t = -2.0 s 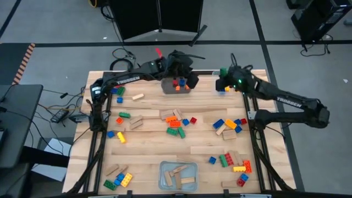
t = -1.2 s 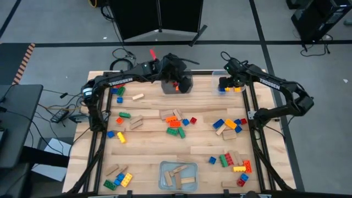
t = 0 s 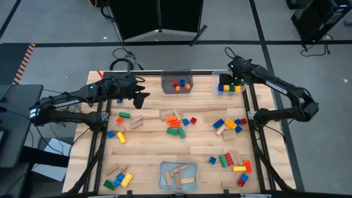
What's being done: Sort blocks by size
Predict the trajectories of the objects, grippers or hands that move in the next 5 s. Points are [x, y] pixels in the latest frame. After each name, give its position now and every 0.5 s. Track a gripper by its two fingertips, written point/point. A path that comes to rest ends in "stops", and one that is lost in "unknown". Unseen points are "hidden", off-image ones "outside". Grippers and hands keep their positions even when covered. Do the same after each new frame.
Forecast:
small blue brick: [185, 122] [185, 122] [185, 122] [185, 122] [185, 122] [185, 122] [185, 122] hidden [185, 120] [184, 104] [179, 81]
robot's left gripper: [145, 88]/[150, 94] [143, 88]/[147, 93] [143, 95]/[148, 101] [141, 104]/[146, 111] [143, 109]/[147, 116] [143, 109]/[147, 116] [143, 108]/[147, 116] [144, 108]/[147, 116] [144, 108]/[147, 116] [144, 108]/[147, 116] [149, 106]/[152, 114]
robot's right gripper: [227, 82]/[232, 82] [223, 89]/[227, 89] [214, 106]/[218, 104] [201, 112]/[203, 109] [190, 126]/[192, 119] [187, 130]/[187, 118] [186, 128]/[185, 117] [186, 128]/[185, 121] [187, 127]/[187, 121] [183, 104]/[185, 99] [181, 87]/[185, 83]

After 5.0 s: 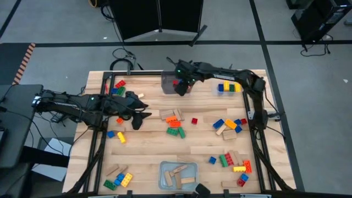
robot's left gripper: [149, 106]/[152, 114] [151, 104]/[153, 112] [138, 105]/[143, 111] [125, 108]/[132, 112] [117, 114]/[121, 121] [118, 118]/[123, 124] [116, 119]/[121, 124] [117, 119]/[122, 124] [119, 118]/[122, 121] [133, 105]/[137, 107] [155, 82]/[158, 85]
robot's right gripper: [181, 87]/[185, 83] [179, 86]/[184, 81] [190, 86]/[194, 82] [200, 102]/[205, 97] [204, 114]/[209, 110] [202, 114]/[207, 110] [202, 114]/[207, 110] [201, 114]/[206, 110] [201, 114]/[206, 110] [200, 114]/[204, 110] [200, 117]/[204, 113]

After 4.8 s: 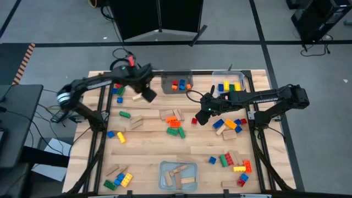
robot's left gripper: [145, 90]/[148, 93] [165, 77]/[169, 80] [167, 77]/[171, 81] [171, 75]/[175, 80] [156, 88]/[160, 92] [144, 104]/[147, 109] [144, 107]/[147, 112] stops
robot's right gripper: [200, 114]/[204, 111] [200, 119]/[205, 115] [205, 124]/[210, 121] [217, 125]/[222, 122] [222, 120]/[226, 114] [219, 124]/[219, 114] [220, 128]/[217, 119] [213, 127]/[211, 120] [213, 127]/[214, 120] [215, 128]/[218, 116] [218, 128]/[220, 122]

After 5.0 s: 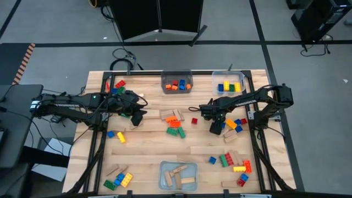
long blue brick: [221, 124] [216, 114] [219, 90] [217, 83] [214, 86] stops
robot's left gripper: [144, 107]/[147, 112] [145, 107]/[148, 112] [149, 104]/[152, 109] [150, 104]/[152, 109] [150, 103]/[152, 108] [150, 101]/[152, 107] stops
robot's right gripper: [218, 128]/[220, 122] [210, 116]/[212, 112] [217, 82]/[221, 80] [213, 83]/[217, 82] [213, 82]/[222, 81] [219, 91]/[224, 87] [226, 118]/[227, 111] [221, 134]/[220, 125] [221, 138]/[219, 129] [221, 136]/[221, 132] [219, 134]/[220, 130]

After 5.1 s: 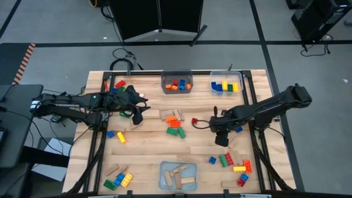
robot's left gripper: [148, 100]/[151, 107] [148, 100]/[151, 107] [146, 106]/[147, 113] [147, 111]/[147, 118] [147, 111]/[147, 118] [147, 111]/[147, 118] [147, 111]/[147, 118] [150, 110]/[150, 117] [149, 108]/[150, 115] [149, 105]/[150, 112] [151, 103]/[153, 110]
robot's right gripper: [218, 134]/[219, 131] [200, 143]/[202, 140] [188, 171]/[192, 169] [187, 178]/[193, 175] [190, 174]/[197, 171] [205, 165]/[210, 162] [211, 163]/[217, 158] [214, 155]/[219, 151] [209, 165]/[215, 156] [213, 162]/[215, 157] [210, 134]/[211, 129]

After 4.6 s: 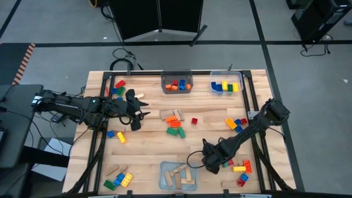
robot's left gripper: [149, 105]/[150, 112] [152, 103]/[153, 110] [151, 99]/[153, 106] [142, 84]/[145, 90] [140, 80]/[144, 86] [140, 79]/[144, 84] [131, 77]/[137, 80] [124, 84]/[129, 87] [117, 85]/[122, 88] [117, 84]/[123, 87] [118, 85]/[126, 89]
robot's right gripper: [214, 159]/[216, 155] [206, 126]/[208, 121] [186, 90]/[189, 86] [181, 84]/[186, 80] [188, 82]/[193, 77] [200, 102]/[204, 98] [214, 120]/[218, 117] [210, 124]/[213, 121] [208, 123]/[212, 120] stops

